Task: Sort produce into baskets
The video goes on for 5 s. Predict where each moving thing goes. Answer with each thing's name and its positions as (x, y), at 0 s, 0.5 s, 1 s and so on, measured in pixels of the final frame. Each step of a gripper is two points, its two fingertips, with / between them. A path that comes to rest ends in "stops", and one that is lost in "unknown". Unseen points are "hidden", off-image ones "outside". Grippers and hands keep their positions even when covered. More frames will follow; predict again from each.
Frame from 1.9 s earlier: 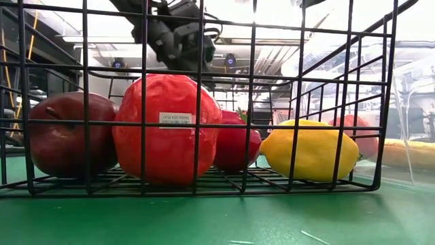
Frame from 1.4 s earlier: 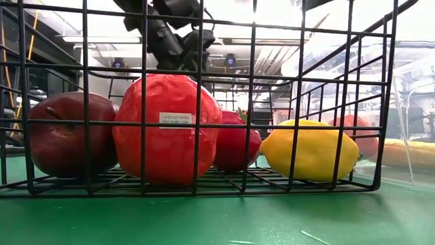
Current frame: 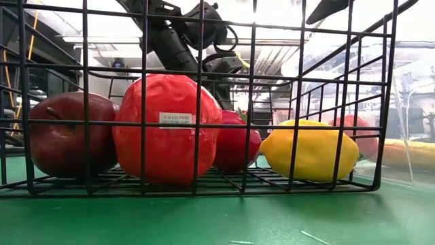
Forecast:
black wire basket: (197, 99) (197, 99) (197, 99) (197, 99) (197, 99) (196, 99) (192, 99) (187, 99) (168, 99) (160, 99) (158, 99)
clear plastic bin: (367, 109) (367, 109) (367, 109) (367, 109) (367, 109) (367, 109) (365, 110) (364, 110) (360, 114) (360, 108) (362, 100)
dark red apple: (74, 135) (74, 135) (74, 135) (74, 135) (74, 135) (73, 135) (67, 135) (61, 135) (31, 136) (21, 136) (18, 136)
large red fruit with label: (167, 129) (167, 129) (167, 129) (167, 129) (167, 129) (166, 129) (159, 129) (152, 129) (120, 129) (108, 129) (104, 129)
small red fruit with green leaves: (232, 141) (232, 141) (232, 141) (232, 141) (232, 141) (232, 141) (228, 141) (224, 141) (201, 140) (193, 140) (191, 140)
yellow lemon: (310, 150) (310, 150) (310, 150) (310, 150) (310, 150) (309, 150) (304, 150) (299, 150) (269, 150) (259, 150) (256, 150)
yellow bell pepper: hidden hidden hidden (335, 3) (375, 78) (406, 138) (405, 137) (404, 136) (383, 134) (389, 127) (402, 119)
red bell pepper: (352, 138) (352, 138) (352, 138) (352, 138) (352, 139) (351, 140) (348, 140) (345, 140) (330, 140) (329, 135) (332, 128)
bumpy green vegetable: hidden hidden hidden hidden hidden hidden hidden hidden (421, 152) (426, 143) (430, 131)
left gripper: (207, 133)/(231, 129) outside outside outside outside (151, 23)/(194, 19) (132, 28)/(178, 21) (113, 32)/(162, 22) (108, 34)/(158, 24) stops
right gripper: (307, 23)/(333, 7) (311, 15)/(339, 5) (315, 8)/(344, 2) (319, 0)/(350, 0) (363, 20)/(388, 9) (399, 34)/(419, 17) (404, 25)/(423, 18) (409, 17)/(427, 19) (420, 22)/(430, 34) outside outside

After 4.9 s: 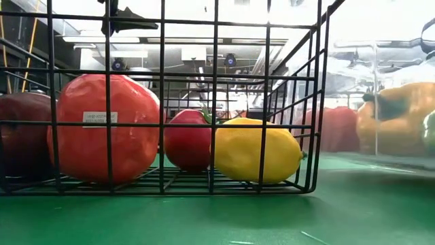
clear plastic bin: (362, 102) (364, 94) (361, 102) (361, 109) (361, 103) (360, 108) (358, 113) stops
yellow bell pepper: (401, 120) (404, 112) (400, 123) (398, 130) (406, 124) (388, 130) (369, 136) stops
red bell pepper: (332, 129) (334, 122) (333, 131) (337, 139) (349, 135) (334, 138) (320, 142) stops
bumpy green vegetable: (430, 133) (428, 122) (424, 136) (425, 148) hidden hidden (413, 150) stops
dark eggplant: hidden hidden hidden hidden hidden hidden (406, 31) (382, 18) (368, 7) (360, 69) (341, 105)
left gripper: (107, 36)/(158, 27) (108, 36)/(158, 28) (111, 33)/(160, 23) (111, 25)/(152, 13) (101, 9)/(120, 0) (100, 11)/(123, 0) (99, 13)/(127, 0) (100, 12)/(122, 0) (104, 10)/(117, 2) (100, 5)/(113, 2) outside
right gripper: outside outside outside outside outside outside (387, 33)/(420, 31) (368, 18)/(398, 17) (351, 6)/(386, 8) outside outside

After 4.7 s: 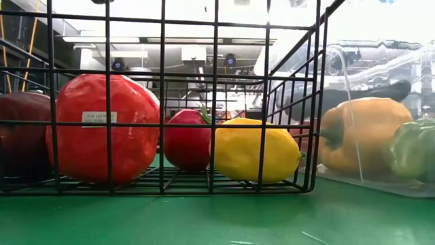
large red fruit with label: (104, 129) (104, 129) (104, 129) (104, 129) (104, 129) (104, 129) (104, 128) (105, 128) (102, 126) (98, 125) (96, 124)
dark eggplant: (355, 100) (331, 109) stops
pale yellow fruit: hidden hidden hidden hidden hidden hidden hidden (130, 94) (134, 110) (137, 126) (139, 140)
left gripper: (97, 3)/(111, 1) outside outside outside outside outside outside (54, 2)/(75, 6) outside outside outside

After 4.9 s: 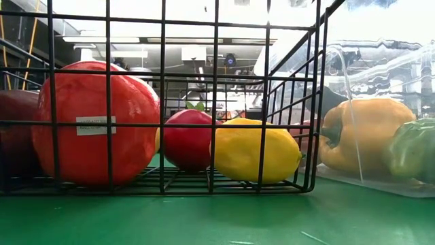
yellow bell pepper: (367, 136) (367, 136) (367, 136) (367, 136) (367, 136) (367, 136) (367, 136) (367, 135) (364, 136) (359, 136) (355, 136)
bumpy green vegetable: (413, 150) (413, 150) (413, 150) (413, 150) (413, 150) (413, 150) (413, 150) (413, 150) (410, 151) (406, 151) (402, 151)
white vegetable: hidden hidden hidden hidden hidden hidden hidden (368, 71) (383, 88) (401, 108) (419, 128)

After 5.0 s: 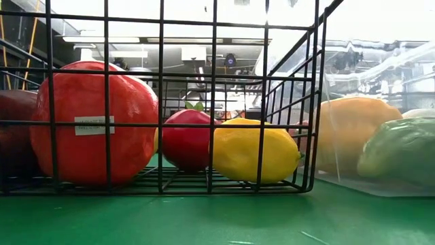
left gripper: outside outside outside outside outside outside outside outside (88, 57)/(124, 21) (75, 63)/(117, 36) (75, 64)/(117, 36)
right gripper: outside outside outside outside outside outside outside outside (374, 19)/(392, 6) (364, 23)/(382, 22) (333, 37)/(361, 56)

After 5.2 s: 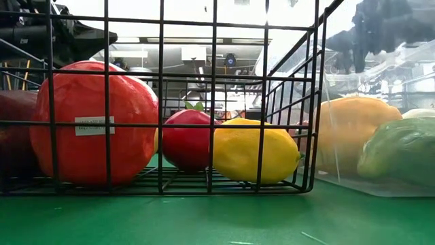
right gripper: (326, 44)/(358, 71) (330, 65)/(364, 92) (333, 76)/(366, 94) (336, 85)/(367, 95) stops

